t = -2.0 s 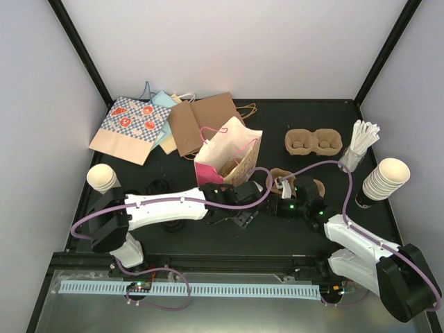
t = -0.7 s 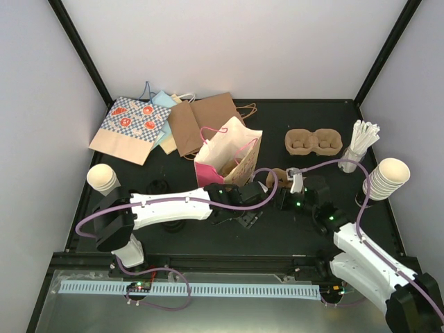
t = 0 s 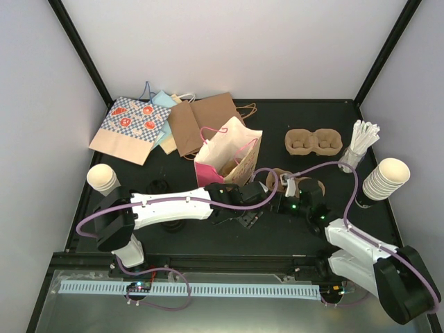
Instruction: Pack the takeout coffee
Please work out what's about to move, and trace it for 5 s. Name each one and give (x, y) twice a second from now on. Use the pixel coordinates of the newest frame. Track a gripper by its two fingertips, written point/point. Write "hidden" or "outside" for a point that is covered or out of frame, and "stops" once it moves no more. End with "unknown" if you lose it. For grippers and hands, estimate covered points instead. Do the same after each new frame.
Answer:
robot's left gripper: (240, 204)/(256, 217) (240, 204)/(255, 217) (240, 204)/(255, 217) (239, 204)/(255, 217) (241, 204)/(256, 218) (242, 205)/(257, 219) (237, 206)/(256, 226) (238, 199)/(259, 219) (217, 205)/(235, 217) (218, 230)/(227, 232) (221, 226)/(228, 227)
robot's right gripper: (257, 197)/(263, 199) (254, 196)/(259, 197) (253, 196)/(256, 197) (252, 196)/(255, 196) (254, 196)/(258, 196) (260, 198)/(266, 199) (264, 198)/(272, 198) (264, 201)/(277, 200) (258, 198)/(277, 192) (247, 216)/(267, 202) (243, 218)/(263, 202)

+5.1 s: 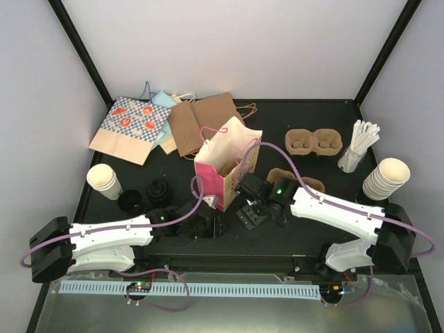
cream and pink paper bag: (228, 165) (228, 165) (228, 165) (228, 165) (228, 165) (228, 165) (228, 165) (223, 163) (218, 163) (220, 177) (226, 192)
black lidded coffee cup: (250, 213) (250, 213) (250, 213) (250, 213) (250, 213) (253, 206) (267, 190) (270, 158) (265, 141) (242, 180) (247, 207)
brown pulp cup carrier: (228, 173) (228, 173) (228, 173) (228, 173) (228, 173) (228, 173) (228, 173) (222, 170) (217, 169) (219, 180) (225, 186)
robot's left gripper: (220, 226)/(228, 227) (219, 224)/(227, 224) (218, 222)/(225, 222) (211, 220)/(218, 221) (199, 214)/(217, 217) (177, 178)/(201, 180) (190, 151)/(210, 156) (206, 151)/(206, 151) (200, 154)/(200, 154) (200, 159)/(200, 159) (211, 176)/(211, 176)
robot's right gripper: (243, 218)/(262, 203) (243, 218)/(259, 203) (242, 217)/(258, 204) (241, 218)/(257, 206) (242, 213)/(258, 202) (248, 205)/(266, 193) (266, 192)/(287, 180) (287, 161)/(312, 151) (263, 144)/(286, 130) (241, 190)/(255, 170) (233, 228)/(242, 206)

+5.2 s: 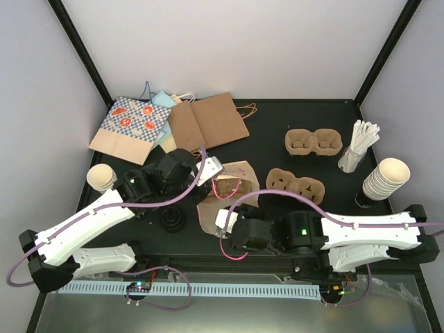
cream and pink paper bag: (228, 197) (229, 201) (229, 204) (229, 210) (226, 206) (224, 207) (225, 208) (226, 207) (227, 205) (229, 210) (232, 217)
black lidded coffee cup: (248, 216) (241, 212) (228, 212) (225, 212) (224, 212) (224, 210) (224, 211) (224, 212) (224, 210) (226, 211) hidden
robot's left gripper: (213, 181)/(213, 181) (214, 191)/(214, 191) (213, 195)/(213, 195) (214, 205)/(214, 205) (214, 207)/(214, 207) (210, 204)/(211, 204) (212, 206)/(212, 207) (213, 210)/(213, 210) (214, 207)/(215, 207) (215, 205)/(215, 205) (216, 211)/(216, 212)
robot's right gripper: (230, 233)/(237, 210) (226, 220)/(233, 200) (224, 229)/(226, 209) (218, 227)/(218, 209) (213, 223)/(213, 206) (221, 220)/(223, 202) (215, 224)/(217, 206) (213, 223)/(214, 205) (219, 219)/(222, 202) (218, 218)/(222, 200) (221, 225)/(222, 207)

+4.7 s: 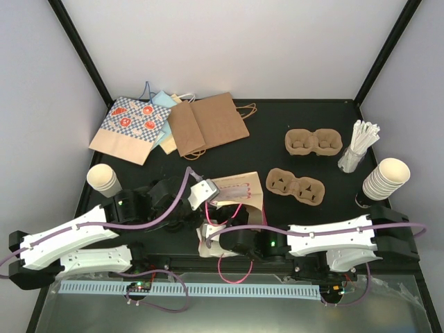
cream and pink paper bag: (231, 214) (232, 220) (233, 224) (234, 225) (235, 226) (236, 226) (236, 226) (235, 229) (230, 230) stops
robot's left gripper: (215, 208)/(215, 208) (216, 213)/(217, 213) (204, 194)/(219, 215) (175, 162)/(194, 165) (204, 177)/(204, 177) (221, 187)/(221, 187) (222, 186)/(223, 186) (226, 197)/(226, 197) stops
robot's right gripper: (220, 221)/(222, 203) (220, 226)/(221, 208) (220, 226)/(221, 208) (222, 227)/(223, 209) (223, 227)/(224, 209) (223, 228)/(224, 209) (224, 228)/(224, 209) (223, 229)/(224, 210) (219, 229)/(219, 211) stops

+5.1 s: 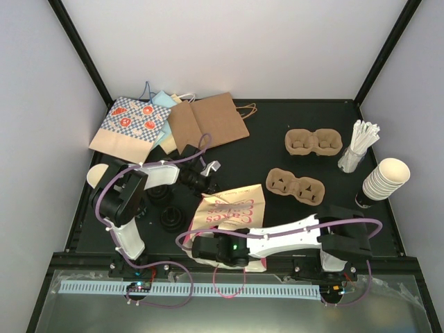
cream and pink paper bag: (227, 228) (227, 227) (231, 228) (235, 196) (236, 186) (237, 183) (237, 182) (237, 180) (237, 178) (236, 173) (237, 171)
brown pulp cup carrier: hidden hidden hidden (239, 196) (239, 194) (239, 192) (239, 191) (239, 190) (238, 188) (238, 185) hidden
robot's left gripper: (225, 197)/(225, 197) (226, 193)/(226, 193) (220, 194)/(231, 190) (196, 159)/(210, 153) (184, 172)/(198, 168) (184, 171)/(197, 171) (190, 158)/(199, 158) (197, 164)/(205, 165) (197, 163)/(203, 164) (199, 162)/(207, 163) (199, 159)/(209, 161)
robot's right gripper: (217, 226)/(217, 209) (218, 224)/(217, 207) (222, 226)/(222, 207) (226, 209)/(230, 191) (224, 196)/(230, 180) (221, 194)/(228, 179) (219, 193)/(226, 177) (222, 191)/(229, 175) (222, 192)/(233, 169) stops

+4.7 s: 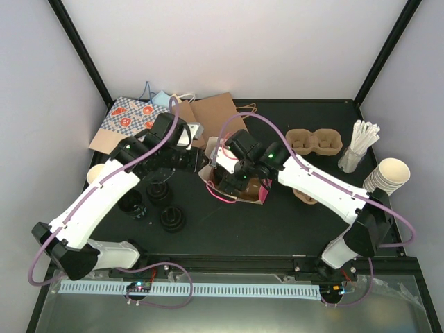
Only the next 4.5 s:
cream and pink paper bag: (236, 172) (238, 170) (239, 168) (239, 166) (236, 163) (233, 161) (221, 153) (218, 153) stops
black lidded coffee cup: hidden hidden (230, 168) (229, 167) (226, 164) (223, 162) (211, 155) stops
brown pulp cup carrier: (296, 186) (296, 185) (297, 185) (297, 183) (297, 181) (297, 178) stops
robot's left gripper: (203, 161)/(208, 162) (196, 158)/(204, 159) (195, 150)/(208, 153) (197, 151)/(214, 155) (200, 138)/(216, 142) (216, 140)/(216, 140) (192, 132)/(194, 132) (160, 139)/(189, 142) (144, 195)/(171, 195) (152, 201)/(176, 199)
robot's right gripper: (221, 189)/(233, 165) (221, 186)/(234, 162) (223, 181)/(238, 155) (238, 168)/(258, 142) (270, 169)/(296, 154) (288, 177)/(316, 170) (284, 185)/(311, 181) (283, 187)/(309, 187) (275, 191)/(301, 194) (276, 193)/(305, 195)

